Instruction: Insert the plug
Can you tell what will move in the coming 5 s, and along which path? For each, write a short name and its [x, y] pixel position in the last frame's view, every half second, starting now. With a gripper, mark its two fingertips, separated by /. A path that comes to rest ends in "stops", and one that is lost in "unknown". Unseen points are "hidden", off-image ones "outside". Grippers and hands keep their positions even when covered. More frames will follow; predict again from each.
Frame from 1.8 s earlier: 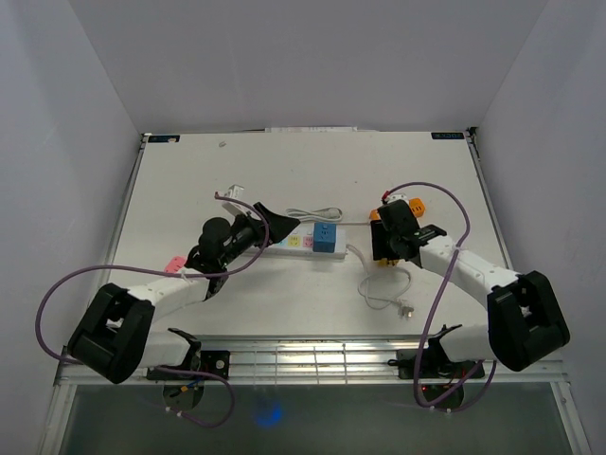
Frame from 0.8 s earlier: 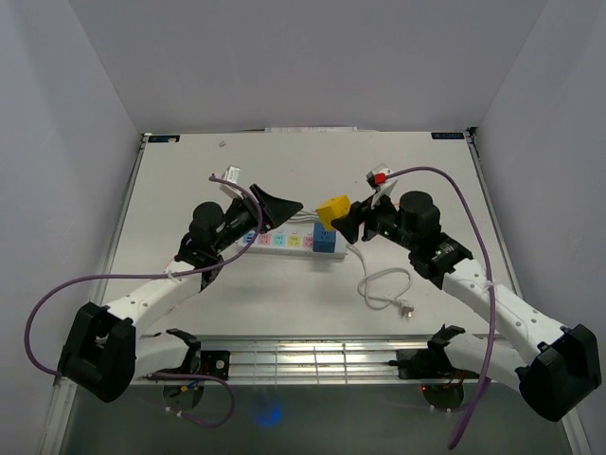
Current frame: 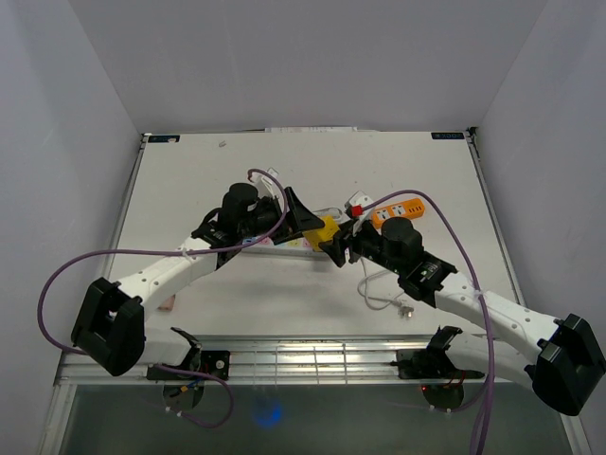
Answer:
yellow cube adapter: [322, 233] [322, 233] [315, 240] [313, 241] [313, 240] [311, 239] [304, 236] [293, 230] [288, 230] [290, 234] [292, 235]
robot's left gripper: [305, 233]/[323, 224] [310, 241]/[330, 232] [310, 239]/[330, 231] [309, 240]/[329, 231] [310, 238]/[327, 231] [311, 236]/[326, 231] [299, 232]/[316, 227] [280, 219]/[300, 215] [276, 222]/[297, 219] [278, 226]/[299, 223] [280, 227]/[301, 225]
robot's right gripper: [319, 243]/[335, 227] [320, 242]/[336, 226] [314, 249]/[329, 231] [313, 250]/[326, 232] [313, 250]/[327, 231] [313, 250]/[326, 232] [308, 252]/[327, 228] [324, 242]/[348, 222] [330, 236]/[356, 220] stops

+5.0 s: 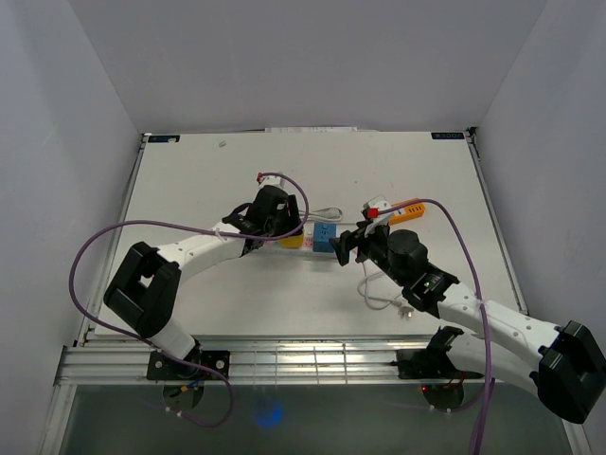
yellow cube adapter: [292, 235] [289, 235] [290, 234] [292, 235] [293, 235] [296, 233] [300, 232] [302, 233] hidden hidden [312, 229]
blue cube adapter: [325, 237] [325, 237] [325, 237] [325, 237] [325, 237] [327, 236] [328, 235] [329, 234] [333, 232] stops
white power strip: [293, 241] [293, 241] [293, 241] [293, 241] [293, 240] [295, 239] [295, 238] [297, 237] [301, 235] stops
robot's left gripper: [280, 227]/[301, 225] [278, 227]/[299, 225] [279, 227]/[300, 225] [280, 227]/[301, 225] [281, 227]/[303, 225] [284, 225]/[306, 225] [287, 224]/[309, 225] [288, 225]/[310, 225] [293, 220]/[315, 221] stops
robot's right gripper: [330, 238]/[356, 223] [330, 238]/[356, 223] [330, 238]/[356, 223] [330, 238]/[356, 223] [331, 237]/[357, 223] [331, 237]/[357, 223] [331, 237]/[357, 223] [333, 234]/[360, 221] [337, 231]/[362, 220] stops

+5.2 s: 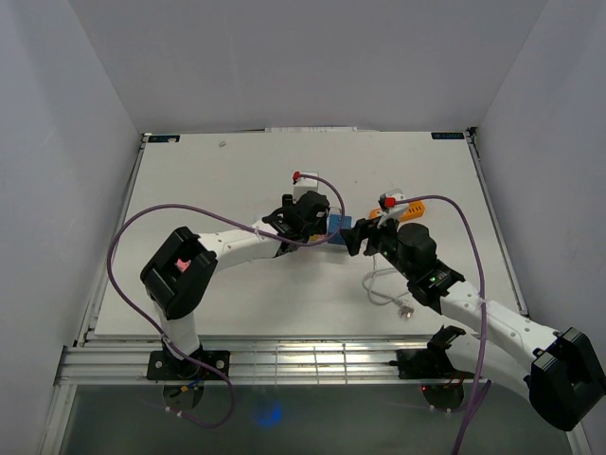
robot's left gripper: [298, 220]/[320, 221] [301, 219]/[323, 220] [303, 221]/[324, 223] [303, 221]/[324, 223] [292, 220]/[322, 224] [229, 202]/[258, 189] [182, 250]/[200, 226] [169, 263]/[185, 235] [170, 277]/[182, 249] stops
robot's right gripper: [341, 229]/[364, 221] [340, 233]/[352, 228] [349, 203]/[349, 203] [338, 212]/[338, 212] [341, 207]/[341, 207] [348, 208]/[349, 208] [352, 207]/[352, 207] [353, 208]/[354, 208] [353, 209]/[353, 209] stops

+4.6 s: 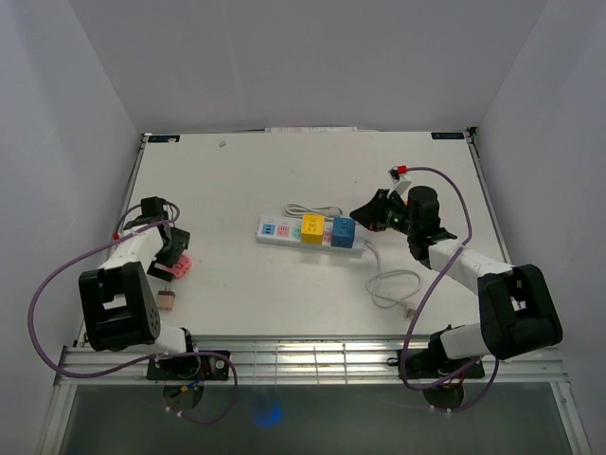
pink plug adapter: [179, 266] [180, 265] [206, 249] [287, 221] [313, 230] [324, 236] [325, 236] [329, 234] [333, 229] [332, 231] [331, 236]
robot's left gripper: [171, 277]/[183, 250] [173, 276]/[183, 254] [196, 251]/[211, 232] [278, 223]/[297, 219] [307, 230]/[325, 241] [315, 232]/[332, 248] [313, 229]/[332, 245] [306, 222]/[327, 237] [307, 223]/[326, 238] [313, 229]/[326, 246] [320, 236]/[327, 251]
robot's right gripper: [351, 213]/[352, 212] [350, 213]/[351, 213] [349, 212]/[350, 212] [334, 220]/[343, 218] [334, 220]/[344, 216] [324, 225]/[333, 221] [316, 233]/[318, 232] [323, 227]/[326, 226] [325, 224]/[327, 223] [324, 228]/[325, 226] [323, 231]/[323, 229]

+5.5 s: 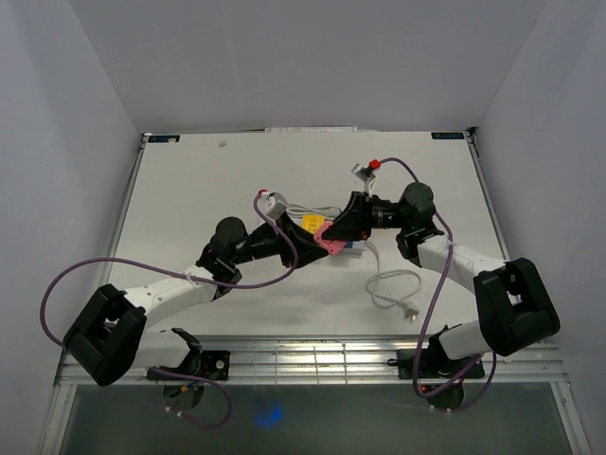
pink plug adapter: [329, 238] [329, 238] [330, 237] [342, 228] [373, 215] hidden hidden [401, 202] [398, 201] stops
robot's left gripper: [322, 240]/[328, 251] [324, 244]/[327, 251] [322, 239]/[328, 256] [295, 220]/[313, 235] [282, 226]/[305, 232] [282, 226]/[305, 232] [286, 227]/[309, 233] [288, 229]/[311, 236] stops
robot's right gripper: [321, 234]/[321, 233] [321, 234]/[320, 233] [320, 235]/[319, 233] [327, 226]/[328, 225] [365, 206]/[370, 207] [406, 207]/[410, 211] [414, 207]/[417, 211] [413, 203]/[415, 207] [406, 200]/[408, 204] stops

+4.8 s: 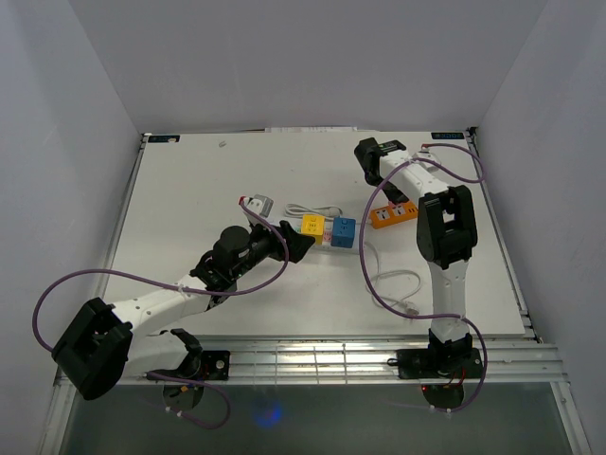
yellow cube adapter: [312, 228] [312, 228] [312, 228] [312, 228] [312, 228] [312, 228] [312, 228] [312, 228] [312, 229] [311, 233] [259, 267]
blue cube adapter: [344, 232] [344, 232] [344, 232] [344, 232] [344, 232] [344, 232] [344, 232] [344, 232] [344, 232] [341, 236] [290, 261]
white power strip: [311, 234] [311, 234] [311, 234] [311, 234] [311, 234] [311, 234] [311, 234] [311, 234] [311, 234] [309, 238] [260, 271]
robot's left gripper: [291, 231]/[314, 238] [292, 230]/[315, 238] [292, 230]/[315, 238] [292, 230]/[315, 238] [293, 230]/[316, 239] [293, 230]/[316, 239] [294, 231]/[316, 240] [294, 231]/[316, 240] [291, 229]/[315, 238] [276, 224]/[303, 226] [252, 219]/[280, 214]
robot's right gripper: [406, 197]/[408, 201] [406, 197]/[408, 201] [406, 198]/[409, 202] [406, 202]/[408, 206] [406, 201]/[408, 205] [404, 202]/[406, 206] [404, 202]/[407, 205] [402, 172]/[420, 193] [356, 197]/[383, 206] [322, 214]/[349, 217] [270, 238]/[297, 231]

